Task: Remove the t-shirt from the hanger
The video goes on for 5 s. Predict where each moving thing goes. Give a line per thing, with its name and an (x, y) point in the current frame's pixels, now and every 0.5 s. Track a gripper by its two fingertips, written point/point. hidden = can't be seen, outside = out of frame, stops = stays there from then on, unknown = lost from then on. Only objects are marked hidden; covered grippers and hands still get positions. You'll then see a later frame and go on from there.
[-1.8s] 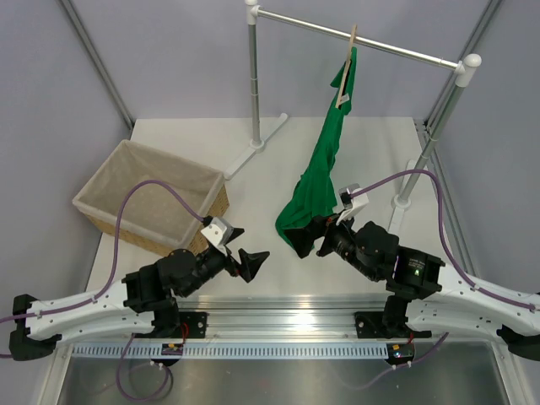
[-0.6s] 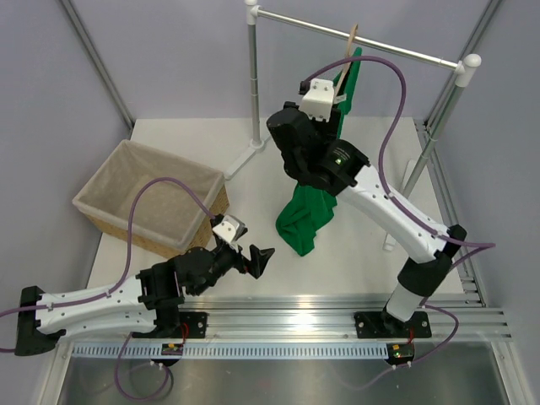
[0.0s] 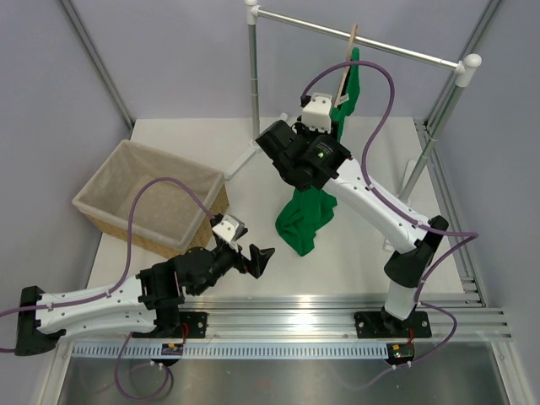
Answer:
green t-shirt: (321, 170) (330, 162) (340, 156) (351, 158) (358, 161) (330, 193) (291, 232) (257, 275) (253, 281) (249, 281) (244, 277)
beige clothes hanger: (342, 93) (348, 87) (360, 85) (371, 93) (374, 97) (305, 152) (262, 220) (250, 257) (241, 261) (237, 262) (230, 262)
robot's left gripper: (247, 229)/(274, 248) (248, 230)/(275, 249) (248, 230)/(275, 249) (248, 230)/(274, 249) (237, 219)/(262, 239) (228, 212)/(252, 235) (210, 208)/(227, 243) (212, 215)/(221, 261) (251, 233)/(254, 263) (237, 237)/(238, 253) (239, 242)/(239, 244)
robot's right gripper: (323, 138)/(338, 141) (344, 137)/(344, 137) (354, 120)/(355, 120) (360, 128)/(361, 128) (382, 132)/(384, 131) (342, 173)/(343, 172) (318, 237)/(318, 236) (332, 261)/(332, 260) (320, 260)/(320, 259) (320, 260)/(320, 259) (318, 260)/(317, 255)

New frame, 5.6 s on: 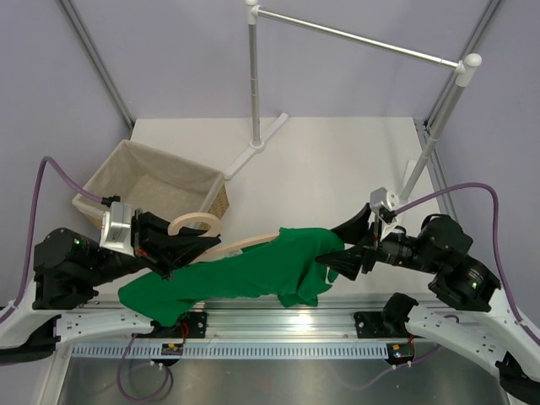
green t-shirt: (238, 273) (238, 270) (240, 267) (240, 260) (267, 251) (271, 262) (287, 240) (300, 225) stops
beige clothes hanger: (222, 261) (214, 254) (207, 247) (218, 223) (265, 204) (294, 177) (267, 176) (248, 221) (239, 269) (237, 282) (241, 281)
robot's left gripper: (219, 235)/(219, 237) (208, 235)/(209, 237) (173, 229)/(174, 231) (174, 212)/(174, 214) (219, 200)/(220, 202) (237, 184)/(238, 186) (217, 184)/(218, 187) (188, 219)/(189, 222) (222, 257)/(222, 259) (232, 269)/(232, 271) (249, 259)/(249, 261)
robot's right gripper: (315, 256)/(320, 234) (312, 240)/(312, 240) (331, 214)/(331, 214) (309, 217)/(309, 217) (311, 196)/(311, 196) (300, 203)/(300, 203) (314, 172)/(314, 172) (326, 153)/(326, 153) (299, 183)/(321, 182) (309, 222)/(324, 197) (286, 263)/(284, 234)

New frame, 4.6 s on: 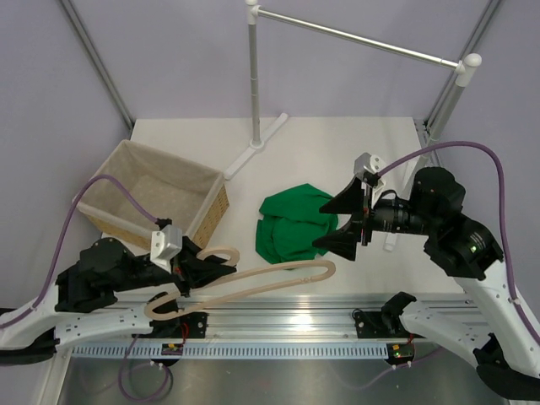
beige clothes hanger: (236, 283) (242, 280) (240, 277) (241, 270) (252, 243) (325, 180) (347, 129) (330, 93) (330, 81) (347, 83) (348, 87)
robot's left gripper: (236, 266)/(237, 267) (252, 258)/(253, 260) (247, 255)/(248, 256) (241, 239)/(249, 263) (209, 216)/(226, 246) (185, 209)/(207, 230) (197, 215)/(222, 235) (195, 221)/(218, 243) (195, 222)/(218, 244) (198, 223)/(221, 246) (200, 224)/(223, 246)
robot's right gripper: (312, 240)/(318, 209) (277, 267)/(276, 241) (273, 264)/(273, 254) (278, 268)/(278, 268) (287, 251)/(287, 251) (338, 197)/(338, 197) (347, 153)/(347, 153) (324, 123)/(324, 123) (317, 108)/(317, 108) (333, 105)/(333, 105) (336, 106)/(336, 106)

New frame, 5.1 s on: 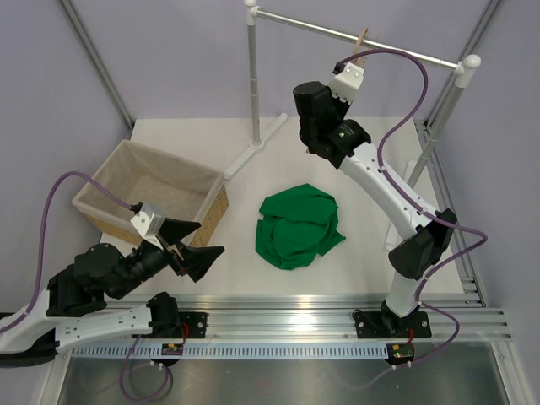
green t-shirt: (298, 226) (298, 226) (298, 226) (298, 226) (298, 226) (297, 226) (291, 225) (261, 209) (192, 182) (150, 189) (154, 205)
beige clothes hanger: (348, 88) (349, 88) (354, 93) (353, 96) (352, 99) (349, 98) (348, 94) (350, 89) (348, 90) (346, 92) (345, 94)
robot's left gripper: (200, 224)/(224, 246) (201, 225)/(223, 248) (202, 223)/(225, 247) (252, 228)/(278, 252) (285, 224)/(310, 247) (302, 217)/(324, 235) (301, 224)/(302, 225) (259, 200)/(262, 200) (165, 160)/(169, 159) (137, 175)/(140, 173) (142, 193)/(146, 191)
robot's right gripper: (336, 106)/(336, 106) (322, 104)/(338, 111) (320, 132)/(353, 139) (336, 189)/(367, 189) (372, 219)/(397, 216) (377, 233)/(401, 226) (383, 239)/(406, 230) (386, 240)/(408, 231) (386, 241)/(408, 231) (384, 242)/(406, 232) (384, 246)/(405, 234)

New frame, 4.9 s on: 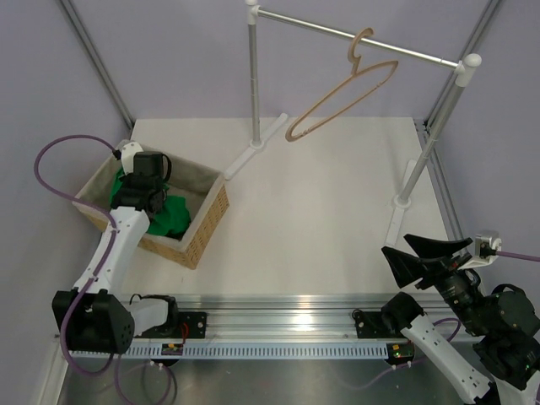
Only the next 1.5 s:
green t-shirt: (151, 204) (161, 206) (166, 209) (165, 208)
robot's left gripper: (142, 193)/(144, 192) (148, 189)/(151, 187) (138, 190)/(166, 175) (181, 165)/(212, 164)
robot's right gripper: (384, 246)/(405, 234) (383, 247)/(404, 234) (379, 250)/(399, 236) (357, 228)/(383, 223)

